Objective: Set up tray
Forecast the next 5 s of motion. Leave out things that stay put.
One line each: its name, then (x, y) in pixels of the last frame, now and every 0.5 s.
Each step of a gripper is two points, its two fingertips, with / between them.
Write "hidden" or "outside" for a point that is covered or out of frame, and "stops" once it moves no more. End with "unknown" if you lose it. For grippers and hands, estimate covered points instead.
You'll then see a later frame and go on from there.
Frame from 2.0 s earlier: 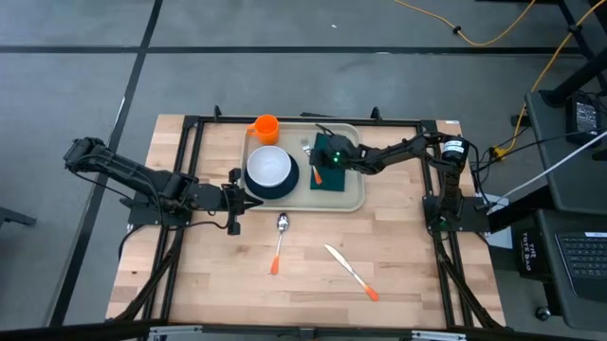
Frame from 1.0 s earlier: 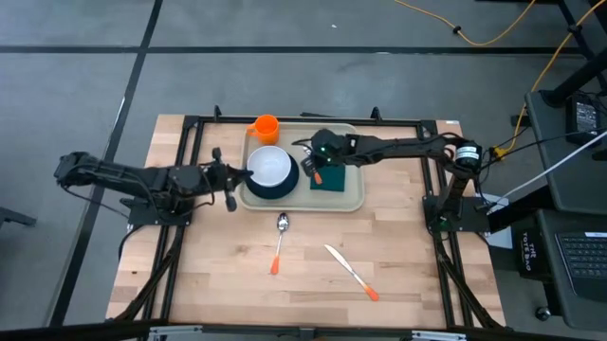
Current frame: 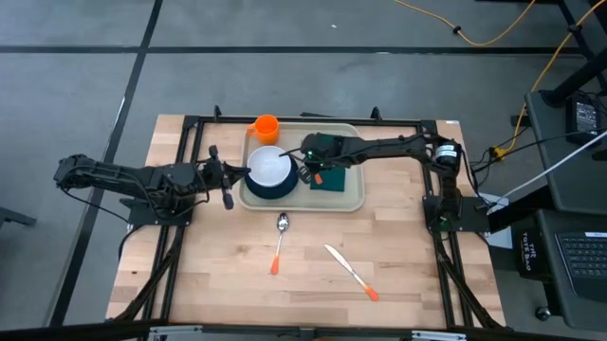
robot's right gripper: (307, 164)/(310, 161) (310, 163)/(314, 160) (308, 162)/(312, 159) (308, 162)/(311, 159) (308, 163)/(311, 160) (308, 164)/(311, 161) (310, 162)/(310, 162) (309, 162)/(310, 162) (311, 157)/(311, 157) (317, 155)/(317, 155) (318, 158)/(318, 158)

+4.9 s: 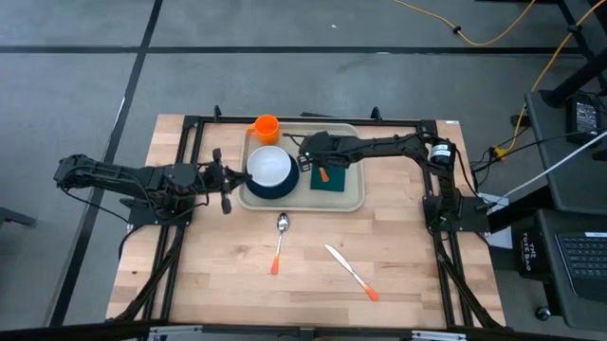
robot's right gripper: (317, 158)/(318, 158) (320, 159)/(321, 159) (319, 160)/(319, 161) (318, 162)/(319, 162) (318, 162)/(319, 162) (319, 162)/(319, 162) (319, 162)/(319, 162) (319, 163)/(319, 163) (318, 163)/(320, 163) (316, 161)/(318, 161) (306, 144)/(309, 143)

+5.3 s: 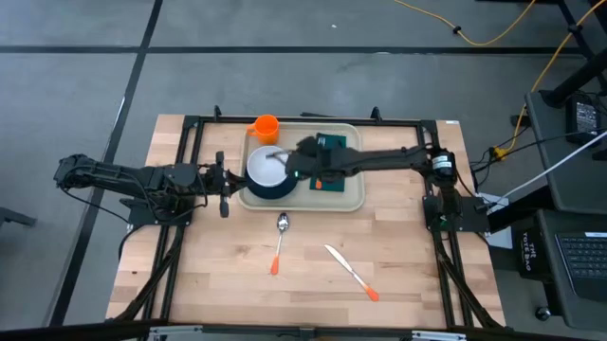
robot's left gripper: (253, 182)/(253, 182) (253, 183)/(253, 183) (253, 182)/(253, 182) (257, 197)/(257, 199) (263, 199)/(262, 210) (268, 212)/(266, 223) (270, 213)/(268, 223) (279, 211)/(278, 221) (280, 215)/(278, 225) (281, 214)/(280, 223) (283, 219)/(282, 228)
robot's right gripper: (307, 152)/(310, 151) (311, 189)/(314, 188) (310, 212)/(313, 210) (311, 212)/(314, 210) (312, 212)/(314, 210) (319, 222)/(319, 222) (316, 228)/(316, 228) stops

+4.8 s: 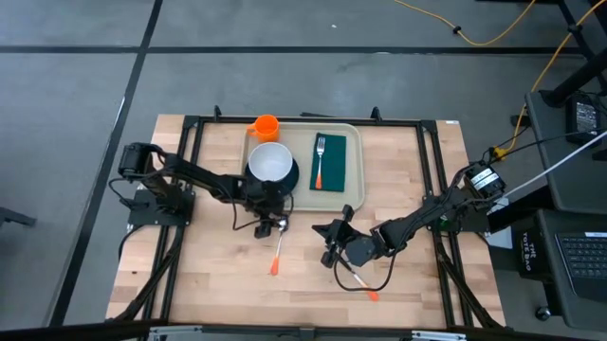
spoon with orange handle: (279, 243) (279, 245) (275, 243) (270, 226) (278, 202) (286, 186) (292, 174) (295, 168) (294, 167) (287, 164) (287, 160)
robot's left gripper: (282, 217)/(281, 226) (286, 218)/(284, 228) (286, 220)/(286, 221) (289, 215)/(289, 215) (287, 181)/(287, 181) (287, 161)/(287, 161) (293, 155)/(293, 156) (292, 147)/(292, 147) (292, 148)/(292, 148) (291, 146)/(291, 146) (290, 140)/(290, 140)
robot's right gripper: (312, 228)/(312, 228) (312, 228)/(312, 228) (312, 228)/(312, 228) (312, 228)/(312, 228) (315, 220)/(315, 220) (314, 191)/(314, 191) (311, 179)/(312, 179) (313, 176)/(314, 176) (300, 172)/(305, 170) (287, 168)/(295, 163) (293, 171)/(303, 165)

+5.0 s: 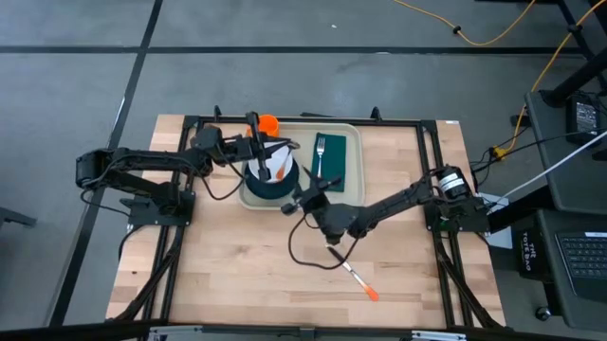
spoon with orange handle: (287, 160) (288, 164) (288, 166) (288, 168) (288, 165) (287, 176) (286, 181) (285, 183) (286, 183) (287, 187) (289, 191)
robot's left gripper: (290, 140)/(290, 140) (289, 148)/(289, 148) (290, 151)/(290, 151) (290, 151)/(290, 151) (290, 151)/(290, 151) (288, 168)/(288, 169) (283, 175)/(283, 175) (283, 176)/(283, 176) (284, 177)/(284, 177) (282, 183)/(282, 183) (280, 182)/(280, 182)
robot's right gripper: (293, 171)/(303, 165) (291, 165)/(300, 160) (294, 162)/(304, 157) (297, 160)/(307, 156) (297, 166)/(307, 161) (291, 168)/(301, 162) (291, 168)/(300, 162) (290, 168)/(291, 167) (293, 174)/(298, 170) (282, 190)/(291, 181) (280, 188)/(287, 180)

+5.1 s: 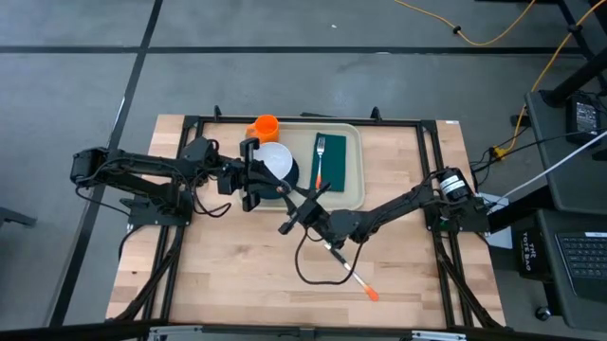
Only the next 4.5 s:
spoon with orange handle: (289, 192) (289, 192) (289, 193) (287, 196) (290, 192) (297, 174) (306, 161) (315, 161) (325, 160) (331, 160)
robot's left gripper: (280, 183)/(280, 184) (279, 185)/(279, 185) (278, 184)/(278, 184) (268, 182)/(268, 186) (269, 174)/(268, 181) (258, 174)/(258, 174) (254, 178)/(254, 178) stops
robot's right gripper: (280, 187)/(285, 181) (280, 184)/(280, 183) (280, 185)/(281, 185) (279, 189)/(279, 188) (285, 182)/(285, 182) (298, 164)/(299, 164) (307, 162)/(307, 161) (323, 161)/(324, 161) (325, 163)/(326, 163) (328, 169)/(328, 169)

